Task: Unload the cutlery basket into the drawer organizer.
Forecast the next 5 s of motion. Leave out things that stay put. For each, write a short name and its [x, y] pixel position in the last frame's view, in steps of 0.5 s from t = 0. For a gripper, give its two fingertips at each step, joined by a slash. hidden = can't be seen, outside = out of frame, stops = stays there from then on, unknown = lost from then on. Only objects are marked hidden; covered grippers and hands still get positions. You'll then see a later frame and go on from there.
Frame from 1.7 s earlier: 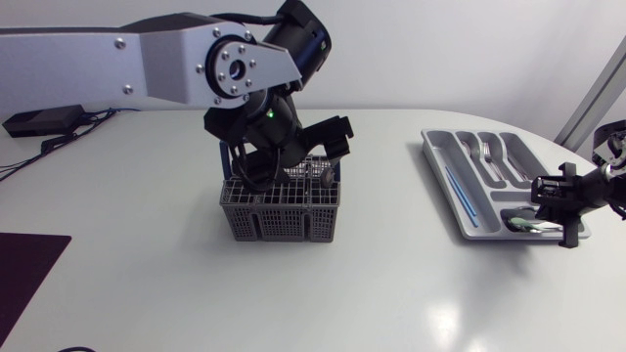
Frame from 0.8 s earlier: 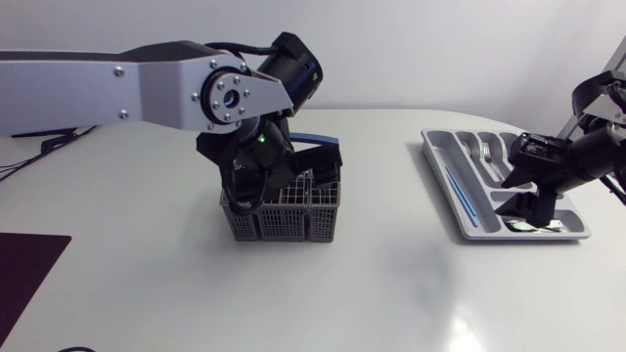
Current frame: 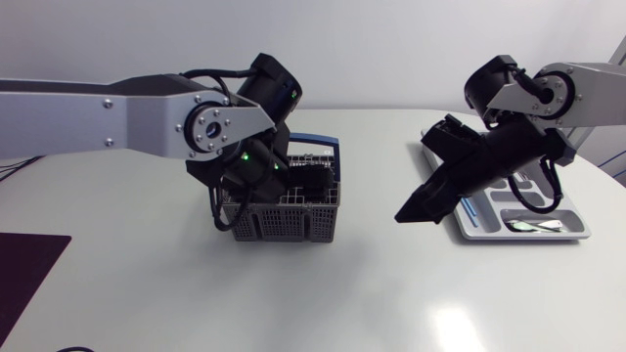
robot's left gripper: [277, 205]/[321, 205] [280, 203]/[322, 208] [277, 197]/[318, 203] [272, 192]/[313, 198] [266, 190]/[306, 198] [259, 188]/[298, 196] [257, 189]/[295, 197] stops
robot's right gripper: [394, 223]/[413, 205] [353, 192]/[379, 181] [334, 173]/[357, 169] [333, 168]/[349, 165] [337, 168]/[353, 166] [330, 181]/[345, 178] [324, 174]/[337, 171] [324, 183]/[333, 181] [322, 186]/[329, 184] [323, 181]/[330, 179] [322, 177]/[324, 177]

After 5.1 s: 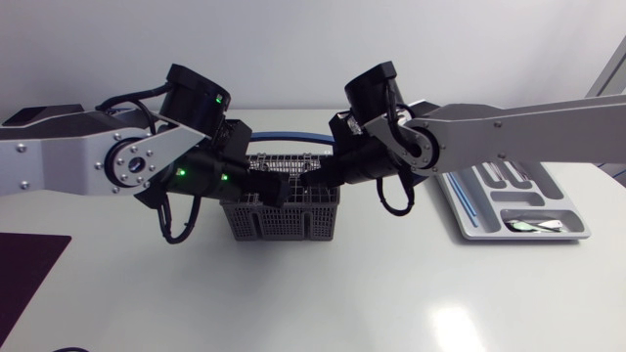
small metal spoon: [321, 195] [321, 195] [323, 183] [331, 158] [370, 140] [446, 163] [507, 181] [540, 195] [548, 210] [541, 224] [537, 226]
robot's left gripper: [254, 193]/[293, 201] [255, 199]/[293, 208] [257, 199]/[296, 209] [257, 197]/[296, 206] [255, 197]/[295, 207] [247, 202]/[289, 213] [236, 198]/[281, 208] [231, 198]/[276, 209] [221, 202]/[268, 213] [210, 203]/[258, 216] [189, 204]/[239, 216]
robot's right gripper: [321, 177]/[323, 177] [323, 176]/[323, 176] [321, 162]/[321, 162] [325, 139]/[325, 139] [374, 117]/[374, 117] [454, 146]/[454, 146] [509, 167]/[509, 167] [534, 184]/[534, 184] [546, 202]/[546, 202] [532, 217]/[555, 208] [514, 192]/[558, 173]

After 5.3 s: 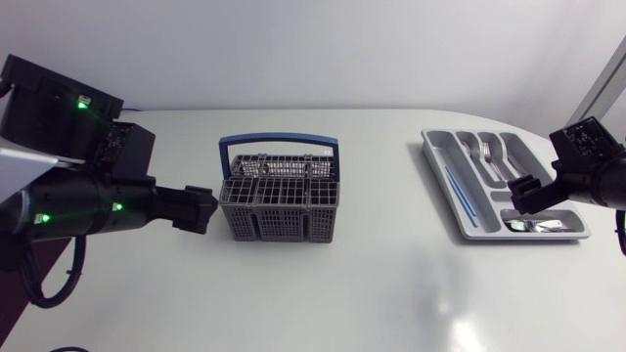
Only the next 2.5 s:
robot's left gripper: [169, 202]/[220, 213] [133, 205]/[186, 215] [102, 213]/[158, 218] [73, 229]/[132, 232] [59, 224]/[118, 222] [77, 221]/[132, 220]
robot's right gripper: [504, 187]/[551, 168] [503, 182]/[558, 165] [510, 189]/[571, 173] [504, 207]/[565, 198] [495, 216]/[552, 215] [493, 218]/[549, 218]

